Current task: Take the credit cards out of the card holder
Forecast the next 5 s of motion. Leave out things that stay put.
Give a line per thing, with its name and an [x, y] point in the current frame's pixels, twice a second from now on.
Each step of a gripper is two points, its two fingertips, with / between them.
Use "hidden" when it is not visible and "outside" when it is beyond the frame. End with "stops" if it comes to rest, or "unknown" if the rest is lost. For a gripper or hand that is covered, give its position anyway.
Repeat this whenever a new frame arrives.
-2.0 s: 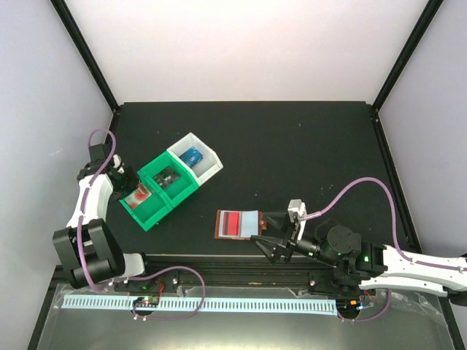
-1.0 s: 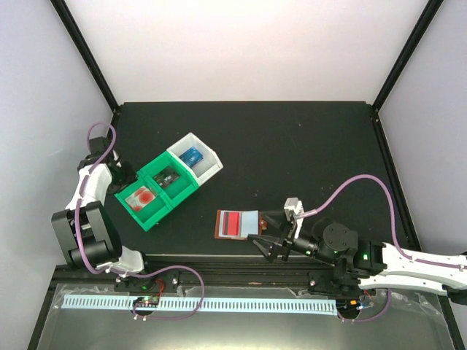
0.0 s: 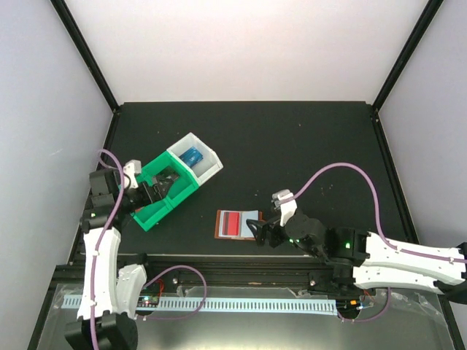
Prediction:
left gripper: [164, 176]/[174, 181] [185, 193]/[192, 197] [203, 202]/[208, 205] [213, 211]/[215, 214] [221, 221]/[221, 223] [223, 225]/[223, 227] stops
right gripper: [247, 221]/[261, 221] [244, 219]/[251, 221] [237, 218]/[240, 220] [237, 219]/[238, 221] [237, 222]/[237, 224] [237, 222]/[237, 224] [237, 221]/[237, 224] [238, 220]/[238, 223] [239, 221]/[239, 223] stops

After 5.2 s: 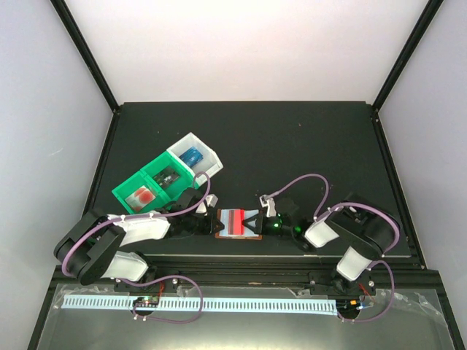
red and white credit card: [236, 222] [237, 222] [238, 222] [244, 218] [251, 205] [246, 199] [230, 206] [226, 202] [224, 201] [220, 197] [215, 193]
left gripper: [224, 225]/[224, 227] [224, 225]/[224, 227] [224, 225]/[224, 227] [223, 225]/[223, 227] [221, 218]/[221, 221] [220, 204]/[219, 208] [216, 200]/[215, 204] [218, 202]/[216, 207] [217, 207]/[216, 210] [213, 205]/[211, 208] [208, 201]/[207, 204]
right gripper: [242, 221]/[242, 223] [243, 221]/[243, 223] [242, 221]/[242, 223] [248, 217]/[248, 219] [256, 206]/[256, 208] [252, 201]/[252, 203] [237, 209]/[238, 211] [231, 206]/[232, 206] [227, 207]/[229, 206] [232, 217]/[240, 210] [240, 229]/[255, 214]

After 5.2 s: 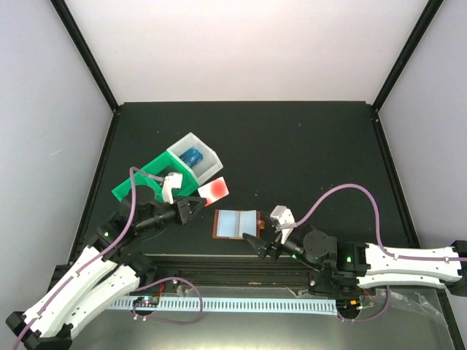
red and white credit card: [213, 191] [191, 184] [158, 187] [142, 196] [142, 198] [141, 198] [141, 199] [140, 200] [143, 202] [144, 203] hidden
left gripper: [207, 200]/[205, 202] [189, 191]/[188, 193] [159, 192]/[157, 195] [143, 196]/[142, 198] [144, 198]/[142, 200] [141, 199]/[139, 201] [139, 198]/[138, 201] [137, 190]/[133, 198] [123, 168]/[134, 181] [156, 166]/[169, 177] [179, 175]/[194, 184]
right gripper: [243, 234]/[260, 215] [242, 238]/[261, 217] [249, 236]/[268, 214] [255, 233]/[274, 212] [257, 231]/[277, 211] [255, 230]/[280, 213] [254, 229]/[281, 214] [253, 227]/[282, 216] [258, 219]/[284, 216] [263, 202]/[281, 208] [272, 191]/[284, 201]

